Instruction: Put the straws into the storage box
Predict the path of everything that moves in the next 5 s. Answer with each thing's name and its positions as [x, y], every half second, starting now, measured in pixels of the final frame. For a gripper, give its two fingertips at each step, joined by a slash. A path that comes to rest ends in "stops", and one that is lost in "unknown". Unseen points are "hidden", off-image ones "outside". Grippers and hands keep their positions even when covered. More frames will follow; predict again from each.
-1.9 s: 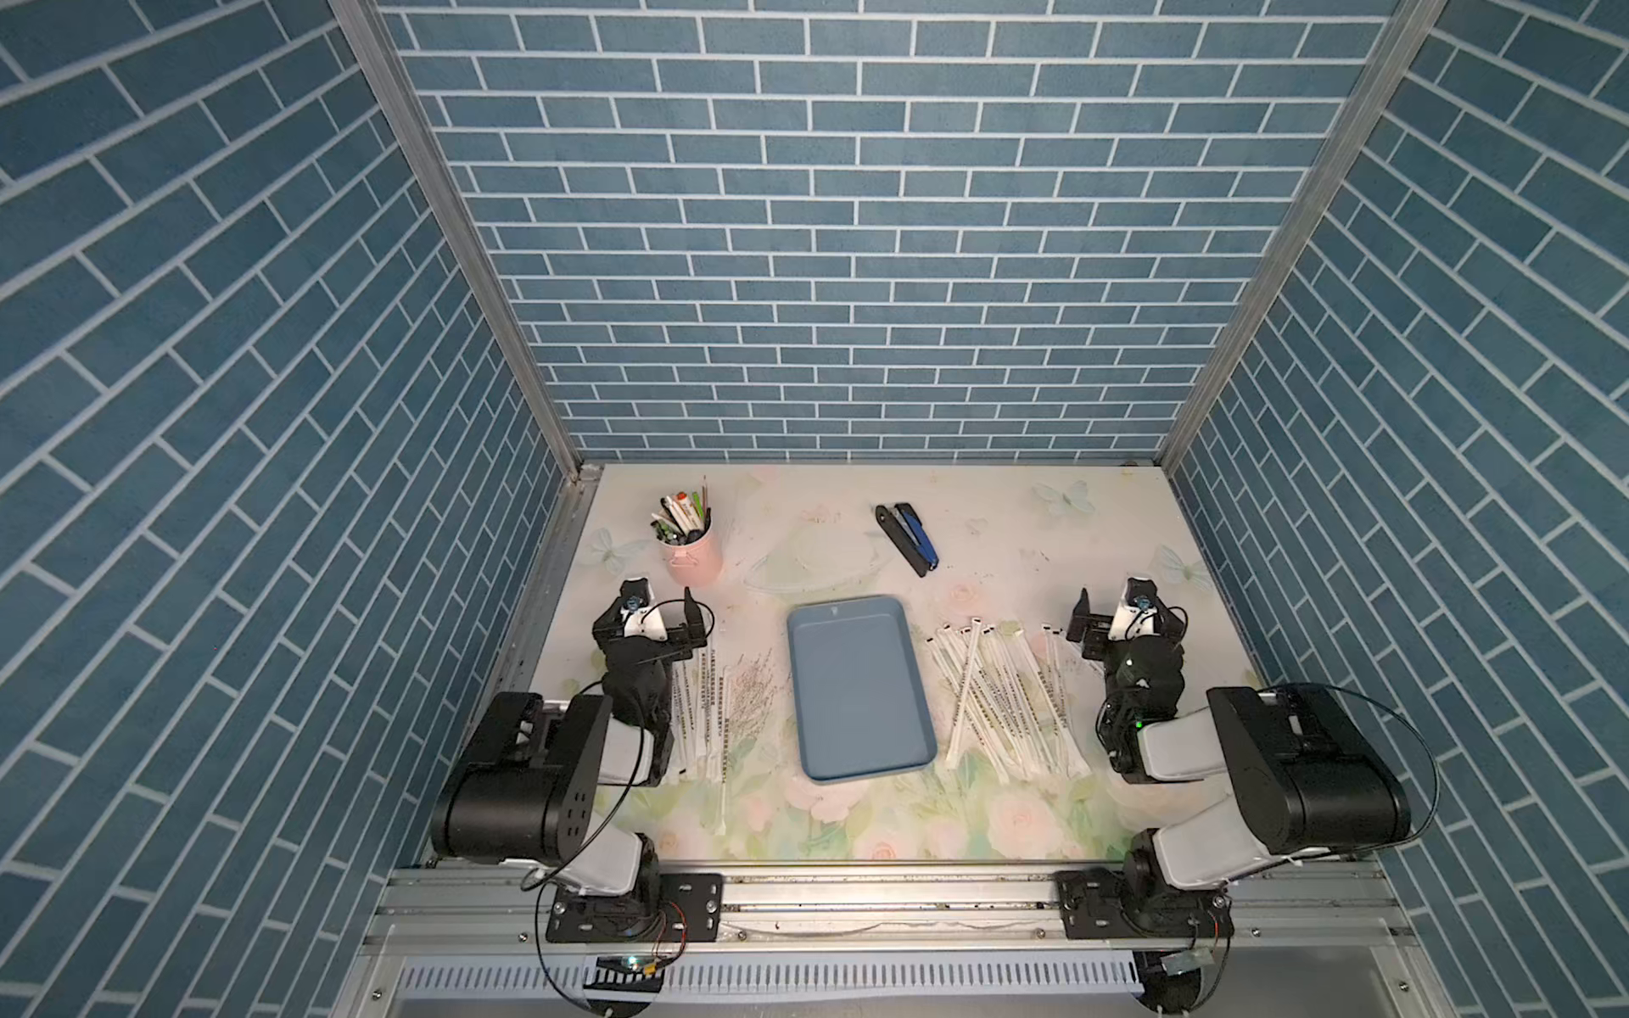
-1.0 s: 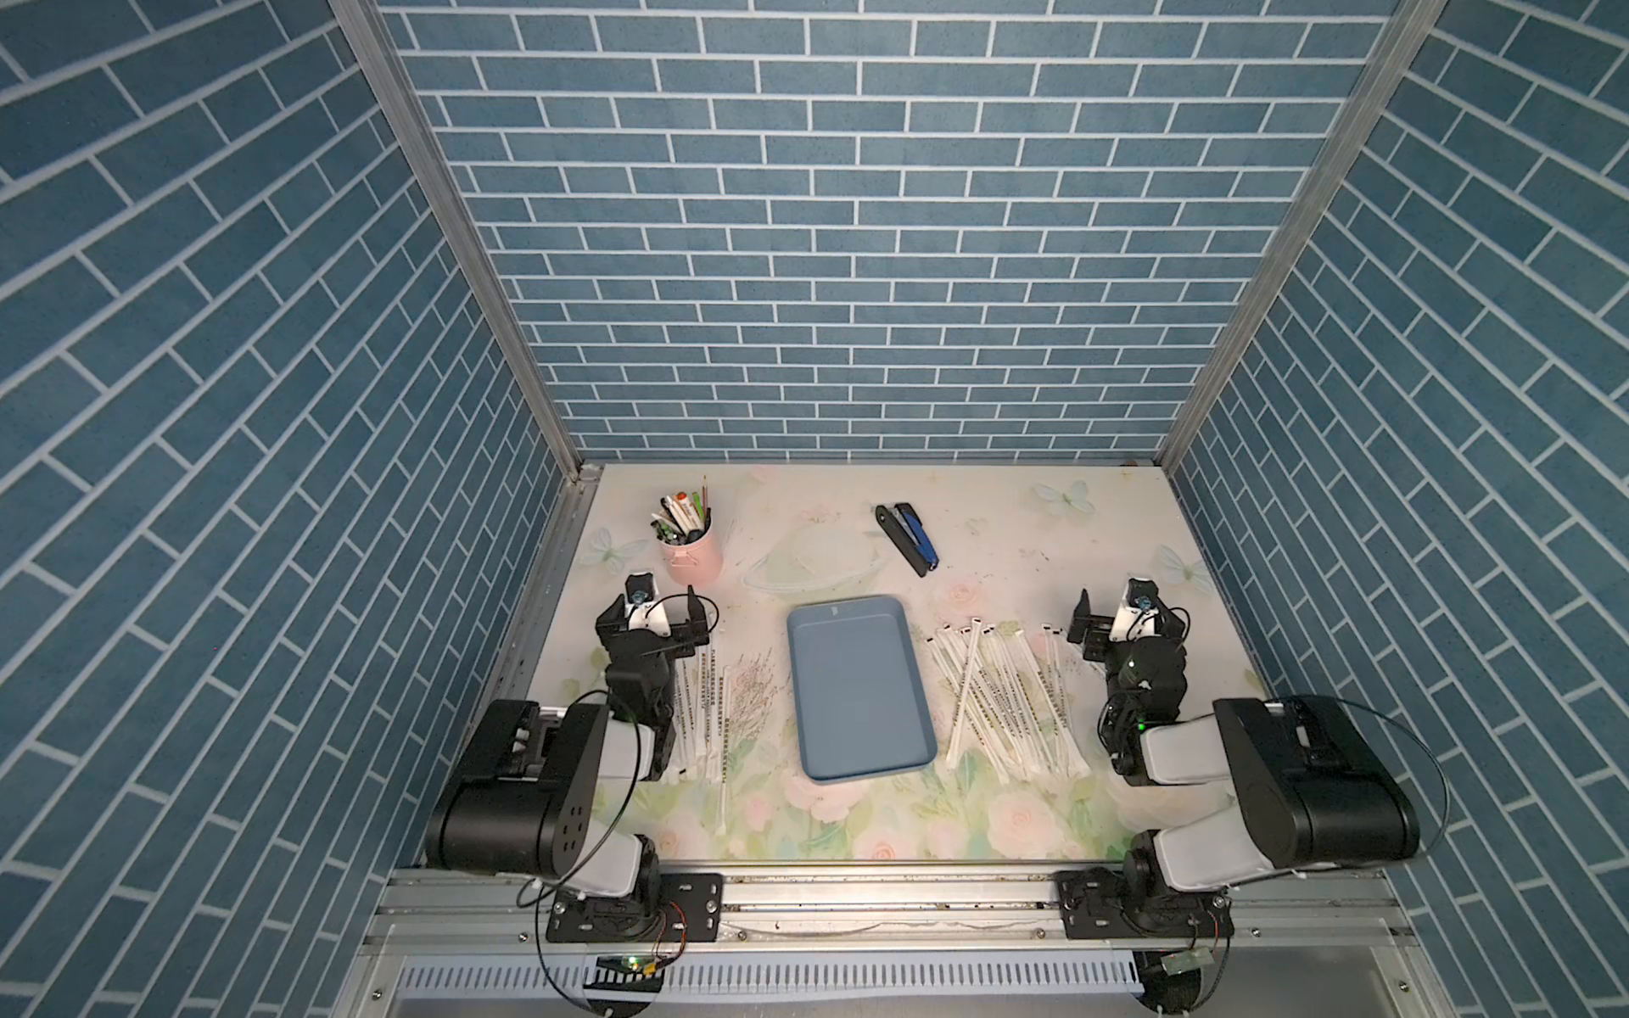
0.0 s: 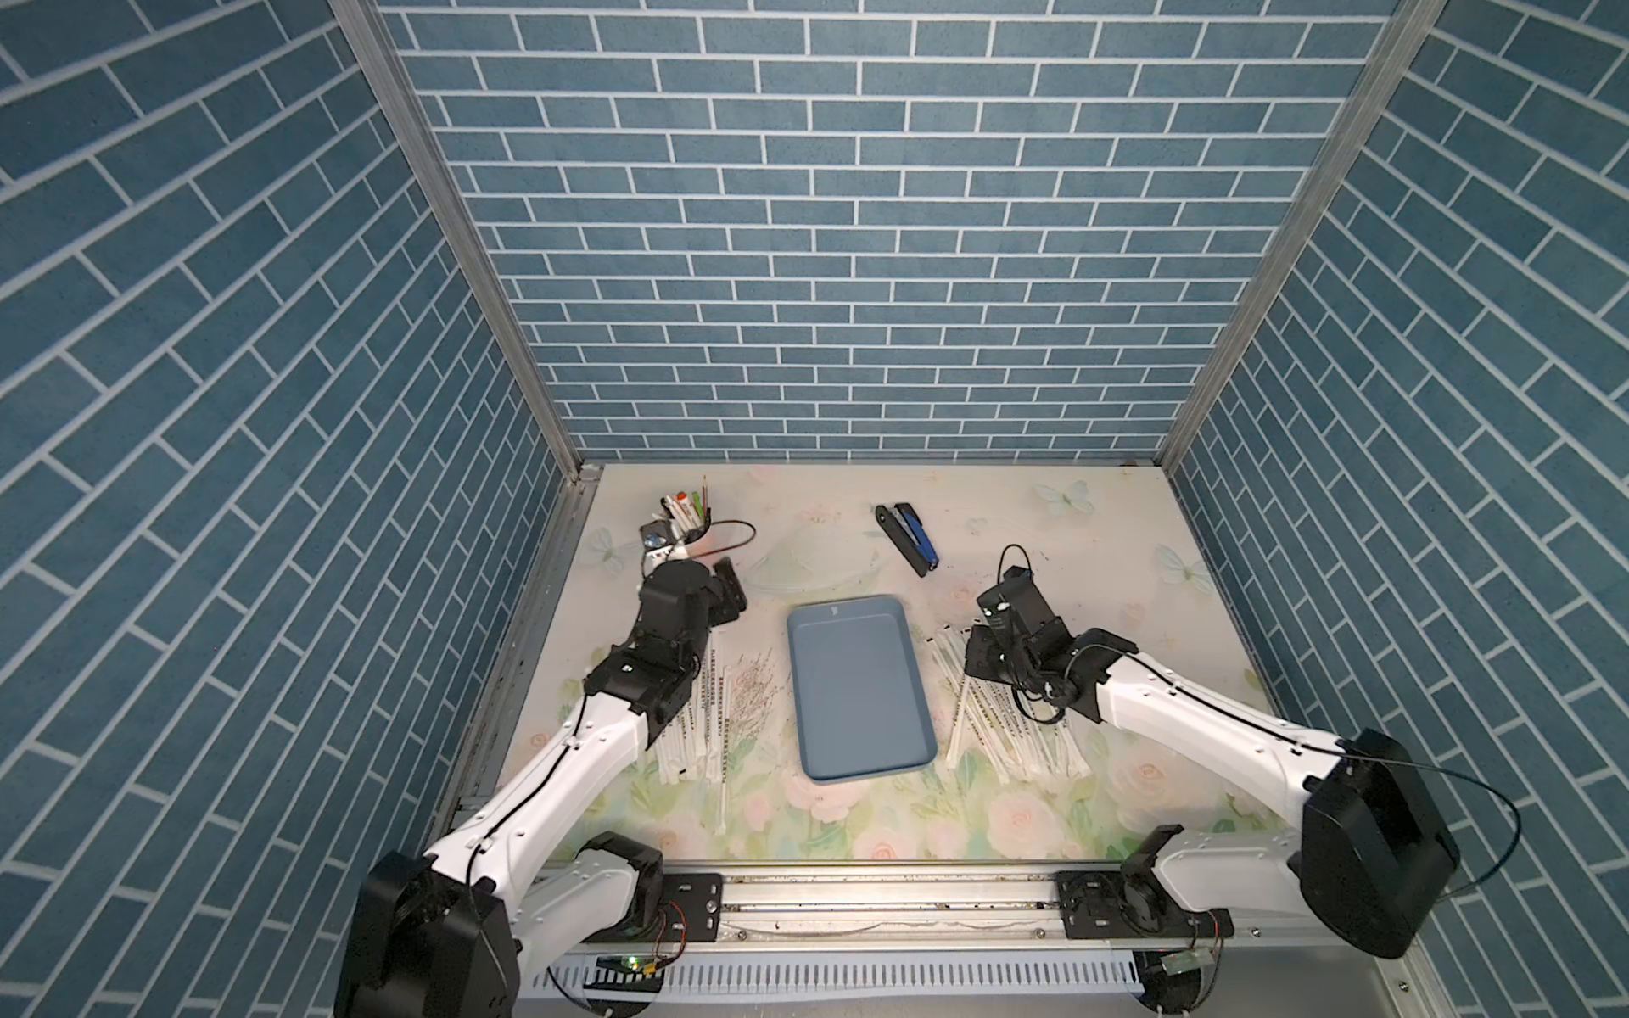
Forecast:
paper-wrapped straw: [965, 695] [965, 695] [965, 695] [965, 695] [943, 693] [836, 682] [810, 700] stops
robot's left gripper: [683, 576]/[730, 562] [746, 627]/[784, 620] [761, 627]/[792, 623] [764, 629]/[790, 626] [765, 630]/[790, 626] [692, 615]/[713, 606] [691, 633]/[711, 624] [697, 636]/[713, 630] [721, 669]/[729, 666] [733, 699]/[735, 699] [726, 716]/[735, 713]
robot's right gripper: [969, 647]/[989, 652] [954, 668]/[969, 671] [955, 678]/[966, 680] [956, 680]/[966, 681] [954, 677]/[958, 677] [815, 653]/[817, 653] [800, 691]/[802, 691] [795, 694]/[806, 696] [813, 667]/[830, 669] [846, 650]/[862, 651] [849, 655]/[865, 656]

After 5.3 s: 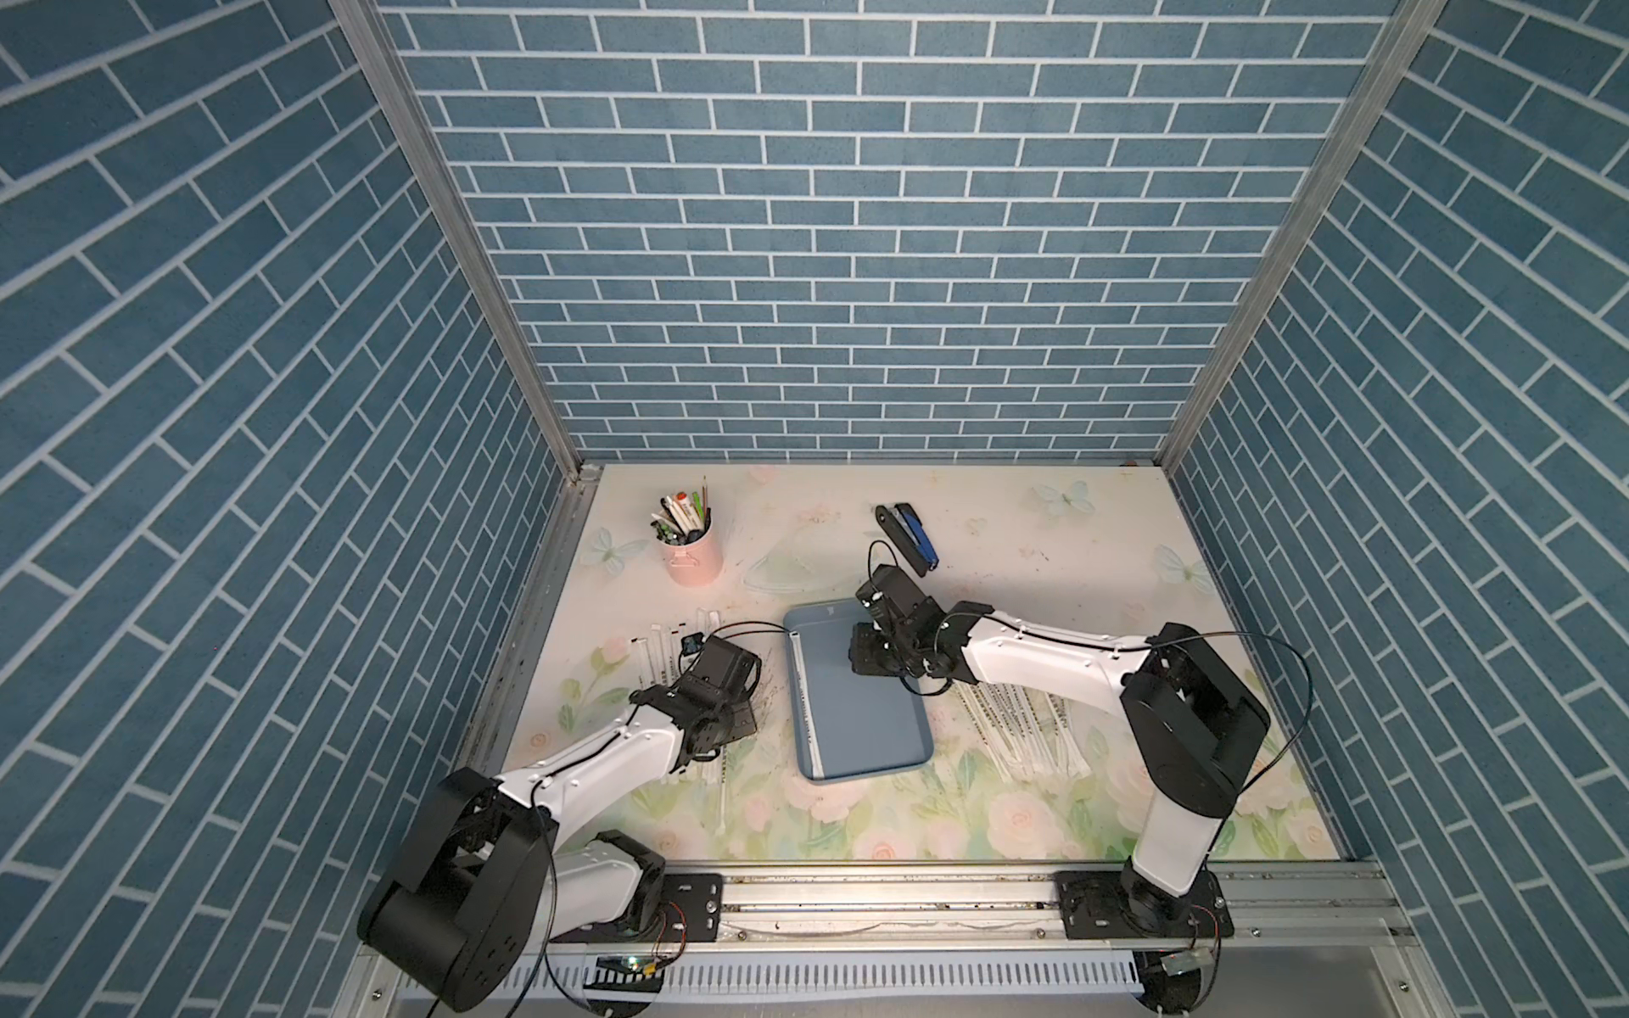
paper-wrapped straw: [723, 751] [738, 735] [754, 720] [766, 708] [766, 708] [764, 712] [754, 719] [751, 718] [750, 717] [747, 710] [756, 684]
robot's left gripper: [724, 719]/[732, 717] [733, 711]/[734, 711] [753, 652]/[754, 652] [775, 664]/[786, 661] [749, 690]/[767, 685] [753, 696]/[767, 692] [747, 690]/[749, 689] [739, 664]/[755, 659] [737, 696]/[753, 693] [744, 693]/[745, 693] [749, 646]/[750, 646]
robot's right gripper: [848, 654]/[863, 655] [849, 653]/[863, 654] [858, 637]/[871, 639] [882, 628]/[895, 629] stops

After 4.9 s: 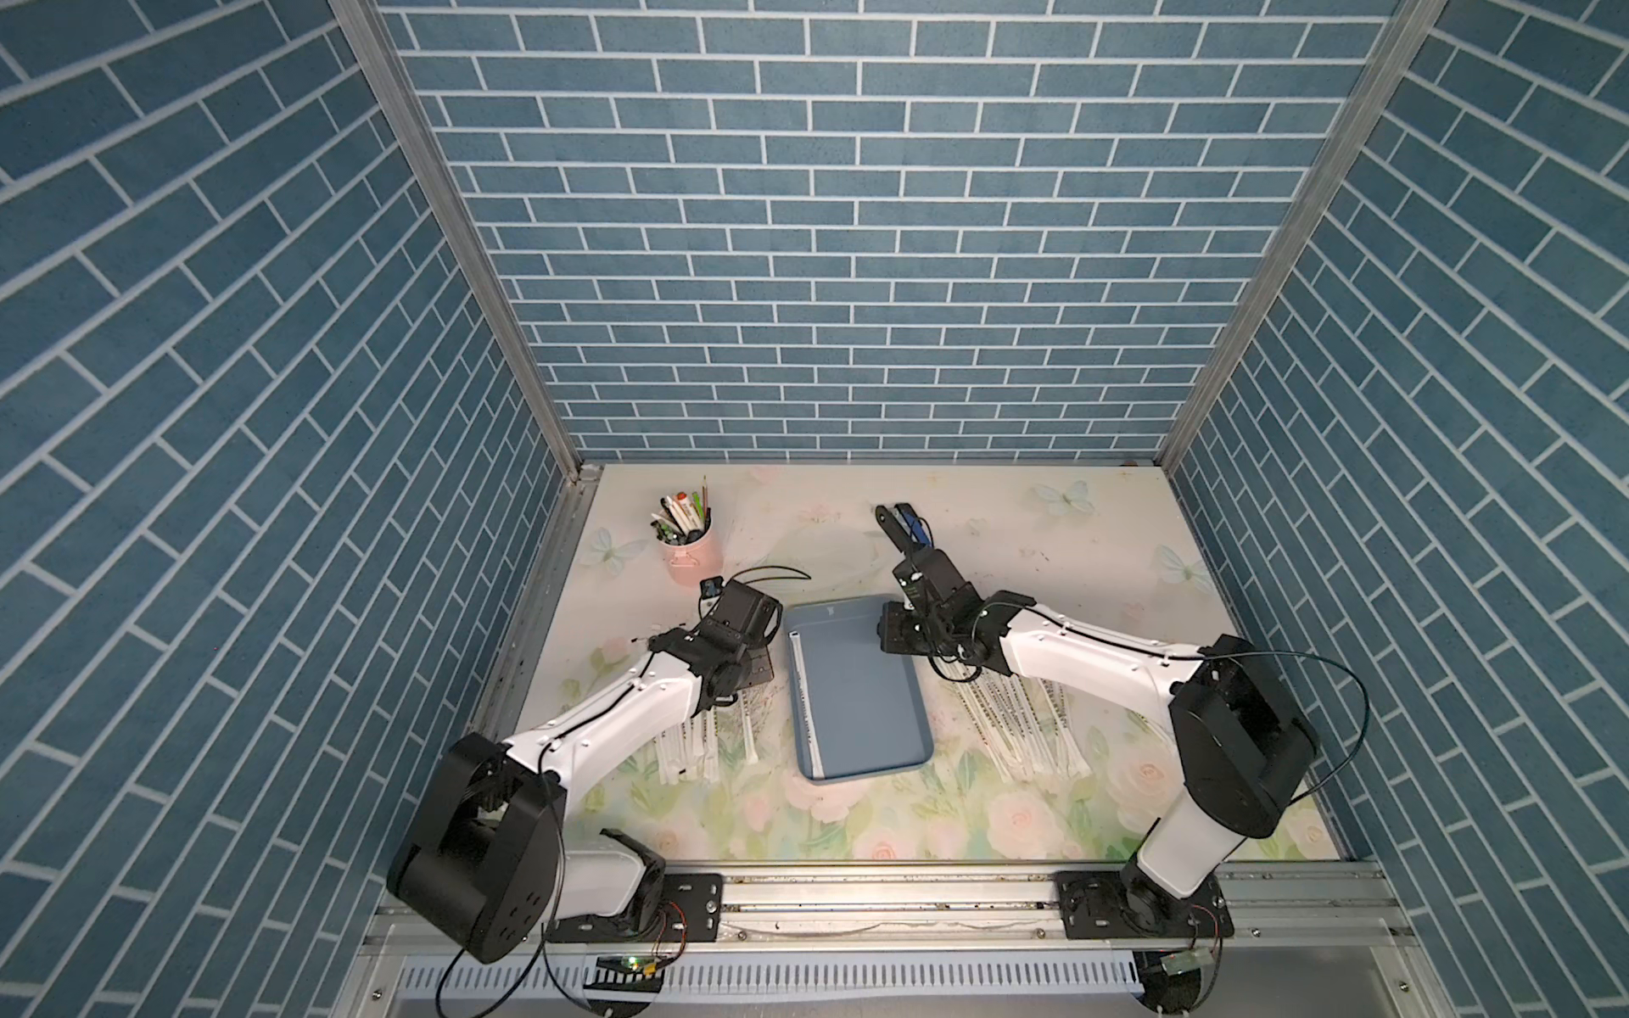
paper-wrapped straw: [743, 687] [809, 669] [820, 701] stops
paper-wrapped straw: [967, 708] [967, 708] [967, 708] [967, 708] [967, 708] [967, 708] [967, 708] [967, 708] [966, 708] [936, 697] [888, 680]
robot's left gripper: [741, 661]/[742, 661] [813, 641]/[814, 641] [815, 680]/[816, 679] [813, 680]/[815, 679] [809, 680]/[818, 678] [787, 628]/[822, 623] [730, 617]/[771, 608] [732, 622]/[773, 612] [738, 628]/[777, 618] [738, 631]/[777, 622] [715, 636]/[753, 624]
robot's right gripper: [877, 629]/[889, 630] [880, 627]/[892, 628] [885, 629]/[898, 630] [887, 632]/[899, 633] [888, 631]/[900, 632] [933, 648]/[947, 648] [947, 696]/[963, 692] [948, 702]/[963, 698] [952, 702]/[964, 699] [945, 704]/[949, 703] [876, 656]/[880, 656]

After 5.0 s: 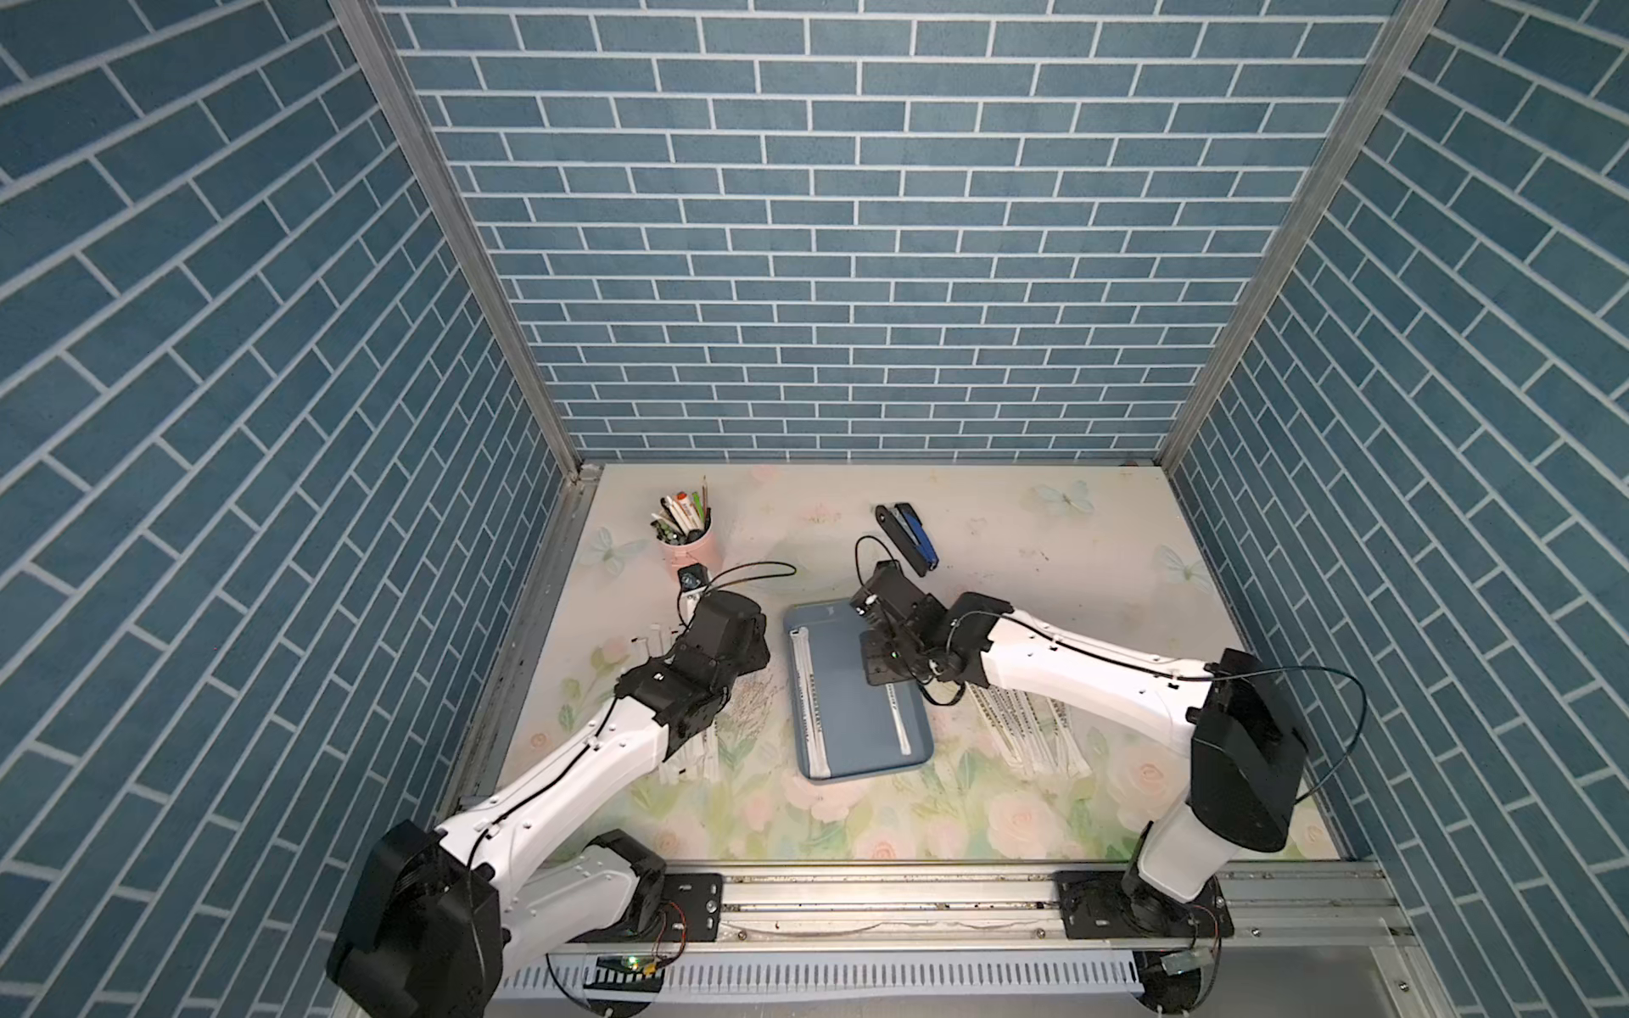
paper-wrapped straw: [888, 680] [827, 705] stops
paper-wrapped straw: [705, 705] [705, 705] [705, 705] [705, 705] [705, 705] [705, 704] [705, 697] [708, 690] [708, 688] [711, 676] [742, 654]
robot's left gripper: [715, 636]/[753, 624] [692, 637]/[730, 622] [697, 641]/[734, 626] [695, 655]/[715, 646] [693, 677]/[708, 671] [691, 679]/[703, 674] [699, 677]/[705, 675] [703, 674]/[704, 674] [703, 672]/[704, 671] [704, 667]/[705, 667] [743, 635]/[744, 635]
robot's right gripper: [876, 656]/[880, 656] [826, 686]/[831, 686] [822, 693]/[828, 693] [823, 659]/[834, 658] [844, 643]/[855, 643] [850, 640]/[861, 640] stops

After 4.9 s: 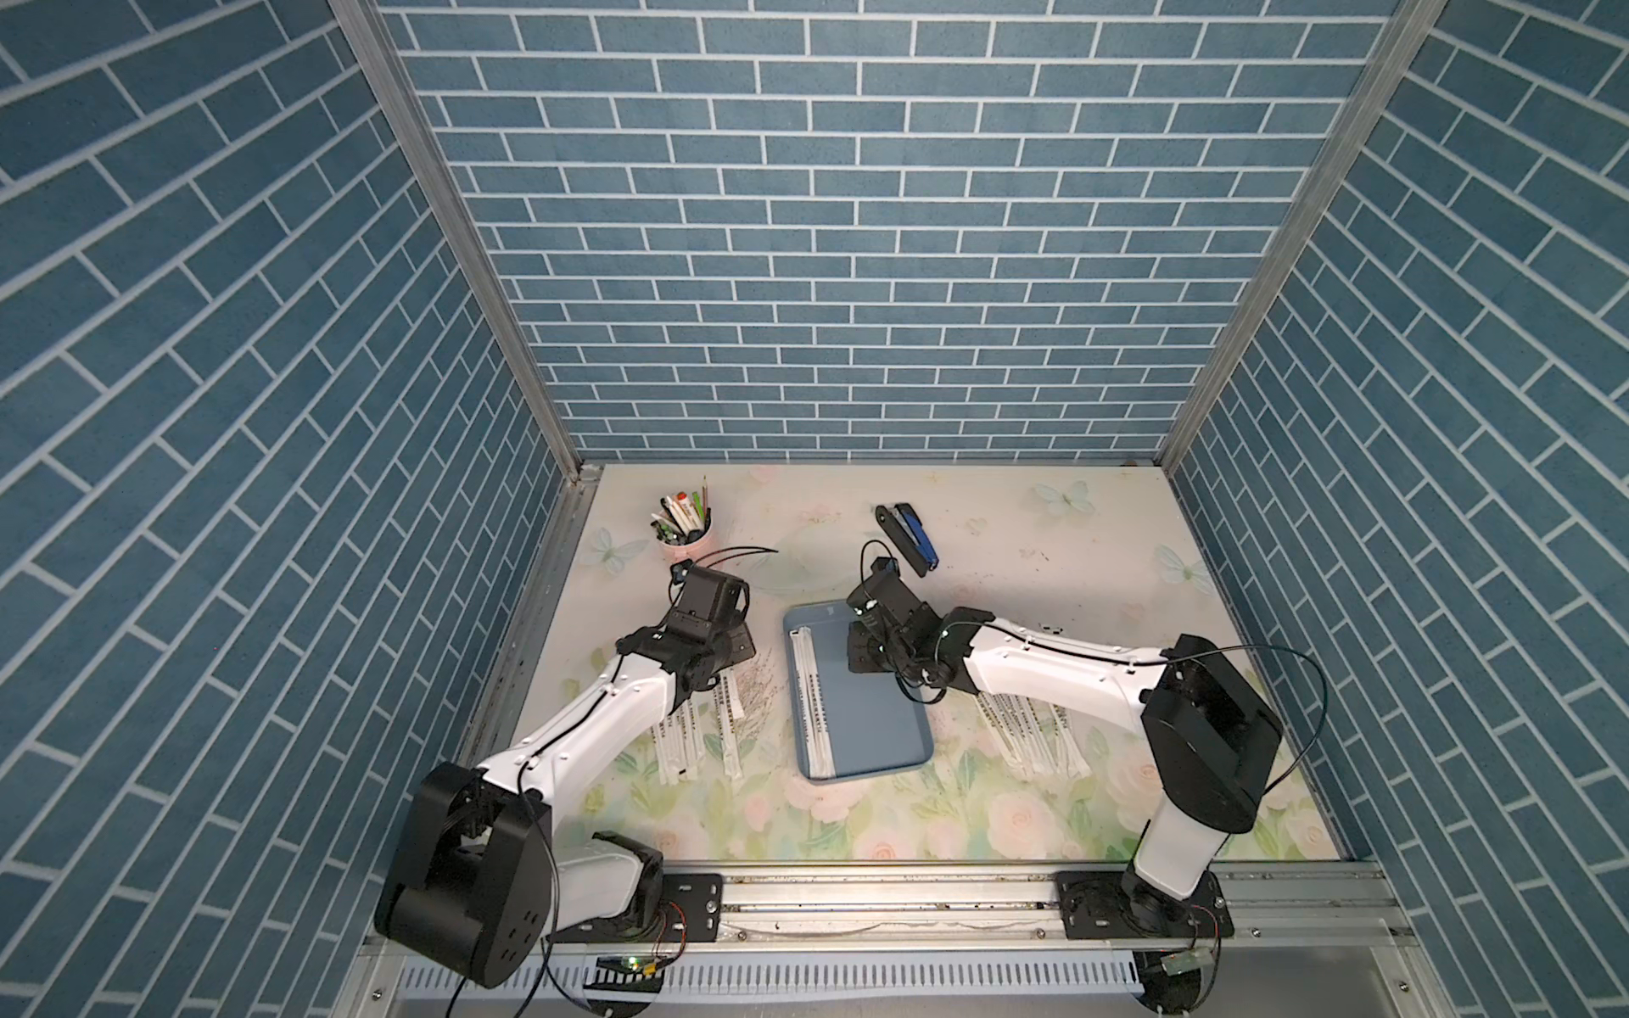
paper-wrapped straw: [725, 654] [799, 660] [835, 692] stops
robot's left gripper: [727, 638]/[728, 638] [807, 648]/[808, 647] [836, 682]/[838, 682] [832, 693]/[833, 693] [830, 696]/[831, 696] [826, 692]/[833, 690] [819, 672]/[843, 667] [733, 607]/[777, 597] [747, 621]/[787, 613] stops
robot's right gripper: [854, 641]/[865, 641] [888, 617]/[898, 618] [906, 624]/[916, 625] [906, 625]/[916, 625] [907, 627]/[917, 628] [908, 627]/[919, 628] [953, 629]/[965, 630] [966, 681]/[979, 678] [962, 685]/[974, 682] stops

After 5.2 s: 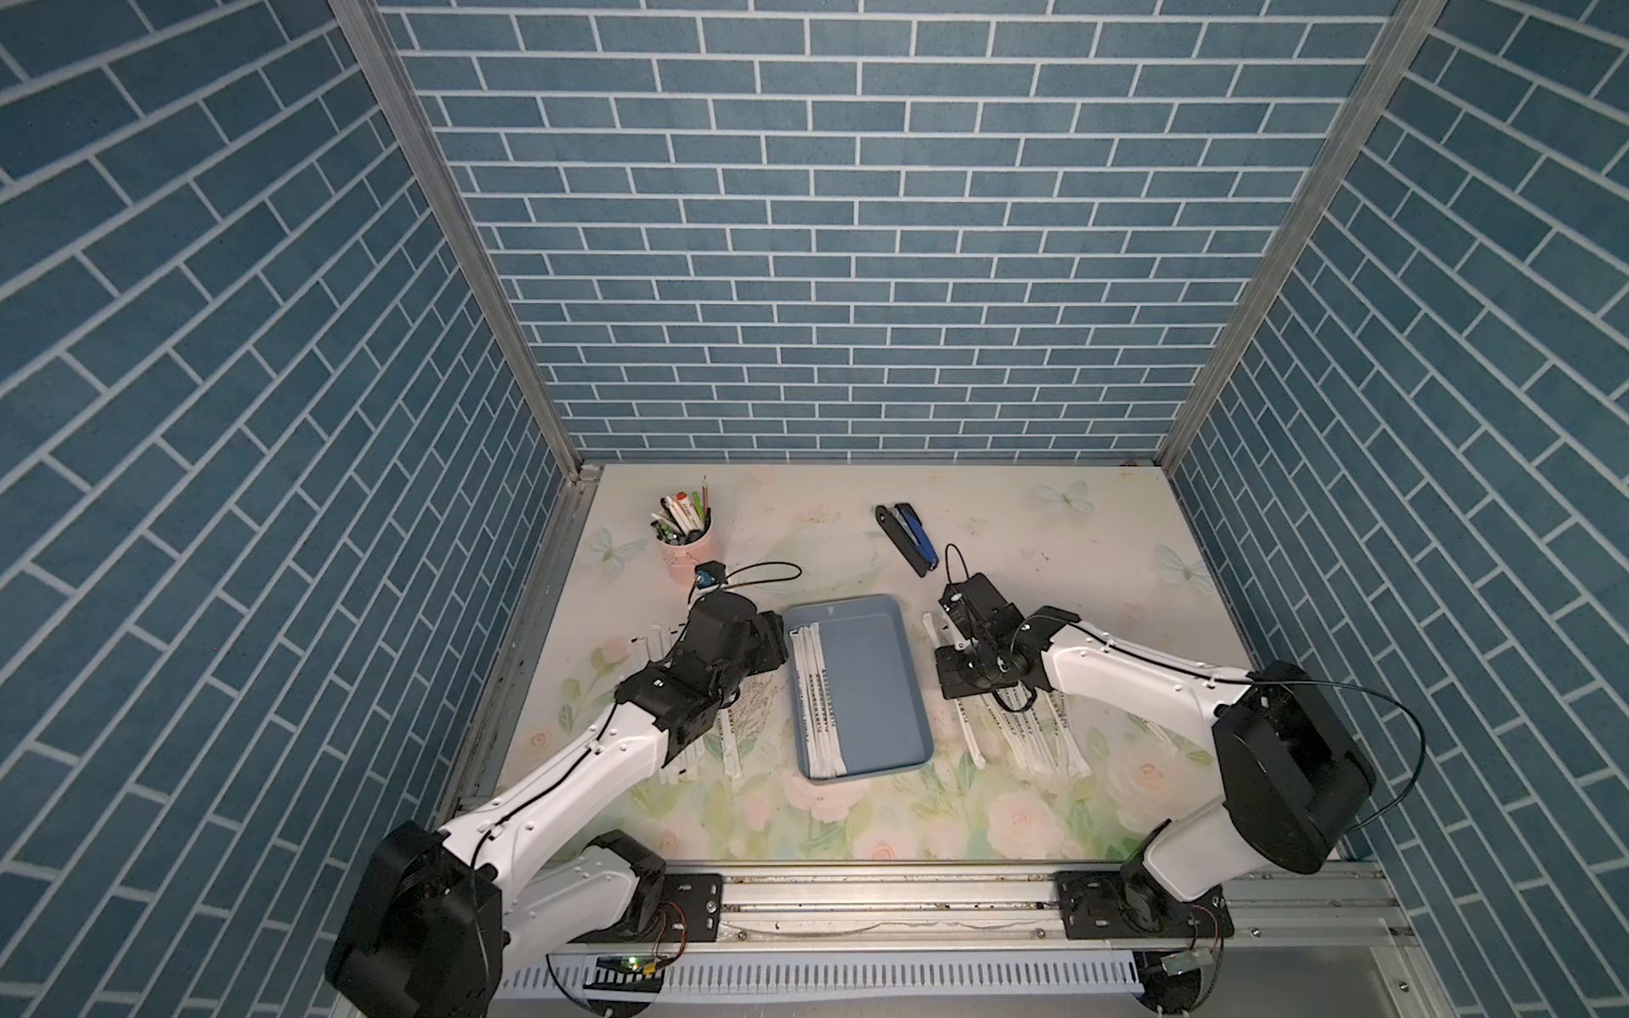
paper-wrapped straw: [954, 690] [881, 685] [840, 696] stops
robot's left gripper: [741, 630]/[781, 620] [701, 629]/[741, 613] [699, 634]/[738, 618] [703, 636]/[742, 620] [700, 646]/[728, 634] [691, 673]/[705, 666] [704, 665]/[720, 659] [714, 662]/[727, 658] [719, 660]/[727, 657] [714, 661]/[726, 658] [716, 670]/[721, 669]
robot's right gripper: [947, 678]/[949, 677] [854, 663]/[857, 663] [836, 685]/[839, 684] [829, 682]/[835, 682] [829, 678]/[843, 678] [848, 634]/[863, 634] [856, 644]/[870, 644] stops

